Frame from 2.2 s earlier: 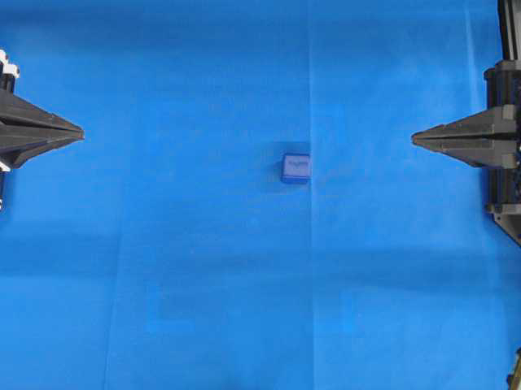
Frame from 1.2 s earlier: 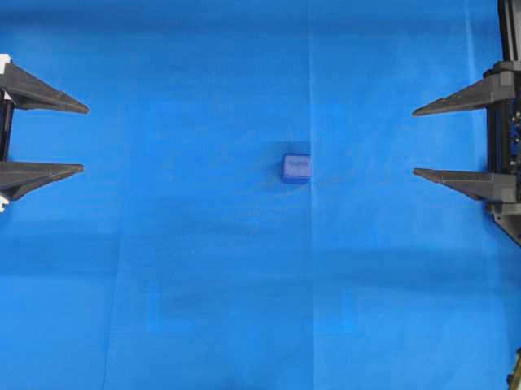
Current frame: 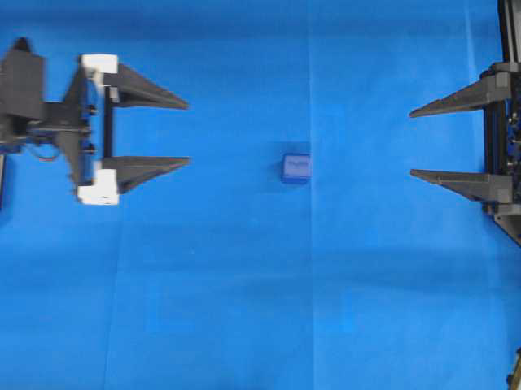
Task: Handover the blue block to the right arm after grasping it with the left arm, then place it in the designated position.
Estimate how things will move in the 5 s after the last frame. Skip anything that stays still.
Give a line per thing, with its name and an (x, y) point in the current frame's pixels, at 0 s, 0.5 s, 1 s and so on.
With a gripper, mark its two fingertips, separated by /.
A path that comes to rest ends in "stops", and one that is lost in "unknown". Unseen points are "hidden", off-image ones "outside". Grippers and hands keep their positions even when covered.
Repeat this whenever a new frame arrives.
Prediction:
robot's left gripper: (187, 98)/(186, 167) (277, 87)/(282, 154) (316, 81)/(322, 150) (327, 106)/(332, 171) (321, 124)/(325, 186) (320, 125)/(323, 187) (320, 126)/(323, 187) (319, 125)/(322, 187) (320, 132)/(324, 191) (307, 147)/(312, 199) (298, 154)/(303, 202)
robot's right gripper: (421, 180)/(415, 107) (420, 180)/(414, 108) (419, 180)/(413, 108) (415, 181)/(410, 109) (415, 181)/(409, 110) (415, 181)/(410, 110) (415, 181)/(409, 110) (415, 181)/(409, 110) (412, 182)/(407, 111) stops

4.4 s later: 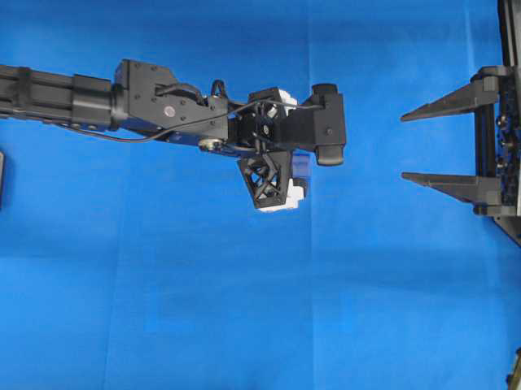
blue block: (296, 168) (296, 168) (295, 165) (294, 162) (293, 159) (292, 153) (293, 144) (291, 138) (291, 142) (291, 153) (266, 165)
robot's left gripper: (310, 143)/(314, 197) (299, 153)/(303, 202) (301, 166)/(303, 192) (301, 166)/(303, 192) (297, 154)/(300, 183) (296, 143)/(298, 175) (300, 133)/(301, 167) (298, 130)/(299, 165) (298, 133)/(299, 168) (300, 145)/(299, 181) (275, 155)/(273, 194)

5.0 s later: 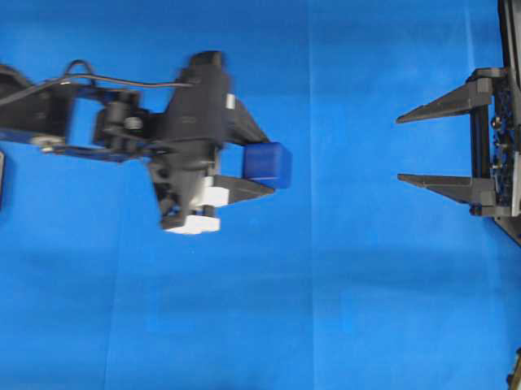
blue block: (267, 165) (219, 160) (209, 160) (208, 161) (208, 162) (208, 162) (207, 162) (207, 162) (207, 162) (206, 167) (205, 169)
robot's left gripper: (276, 155)/(274, 194) (227, 146)/(222, 186) (221, 145)/(217, 185) (221, 148)/(216, 188) (221, 148)/(216, 189) (221, 148)/(216, 189) (220, 149)/(215, 189) (220, 149)/(215, 189) (220, 149)/(215, 189) (219, 155)/(214, 196) (219, 156)/(213, 197)
robot's right gripper: (406, 183)/(400, 114) (405, 183)/(400, 113) (406, 180)/(401, 107) (406, 191)/(408, 118) (407, 204)/(416, 161) (402, 201)/(411, 167) (402, 201)/(411, 167) (402, 201)/(410, 166) (372, 203)/(374, 169) (301, 205)/(288, 171) (232, 206)/(208, 173)

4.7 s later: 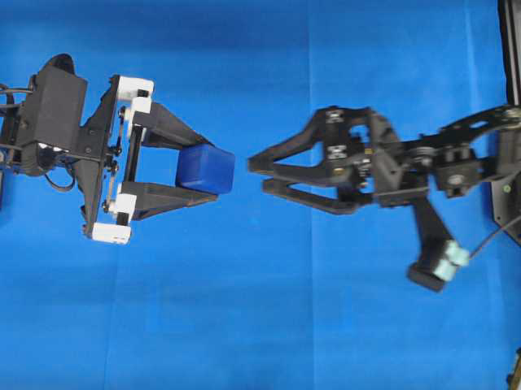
blue block: (205, 169) (205, 169) (204, 167) (204, 164) (214, 161) (238, 155) (262, 148) (303, 150) (313, 154) (322, 169) (326, 170)
robot's left gripper: (219, 155)/(214, 196) (218, 156)/(212, 196) (217, 156)/(211, 197) (216, 156)/(211, 196) (218, 147)/(209, 209) (217, 142)/(206, 218) (190, 138)/(176, 215) (184, 138)/(170, 215) stops
robot's right gripper: (270, 206)/(252, 172) (216, 208)/(189, 175) (205, 203)/(181, 175) (203, 186)/(186, 167) (203, 185)/(186, 165) (205, 184)/(188, 164) (262, 173)/(251, 156) (313, 177)/(306, 159) (314, 181)/(307, 159) (318, 195)/(312, 156) (320, 192)/(317, 156)

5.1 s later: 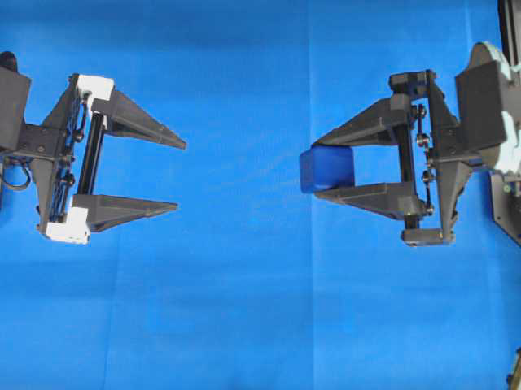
blue block: (326, 169) (328, 168) (328, 167) (329, 167) (337, 165) (345, 171) (321, 181) (300, 187) (284, 188) stops
robot's right gripper: (320, 190)/(318, 154) (320, 188)/(319, 152) (320, 188)/(319, 152) (320, 187)/(319, 152) (325, 185)/(328, 152) (332, 189)/(337, 157) (306, 202)/(312, 173) (280, 201)/(286, 174) (270, 210)/(274, 186) stops

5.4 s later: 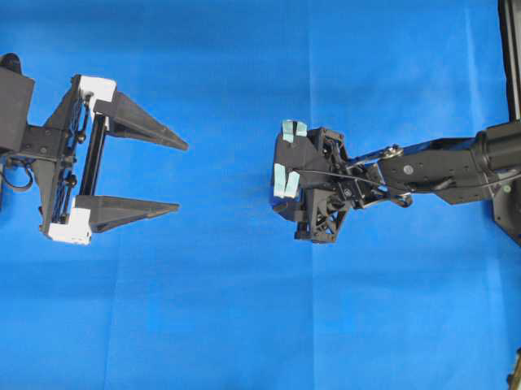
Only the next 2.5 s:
robot's right gripper: (271, 210)/(275, 187) (269, 221)/(277, 177) (279, 215)/(288, 166) (309, 202)/(320, 148) (329, 194)/(340, 138) (330, 209)/(327, 141)

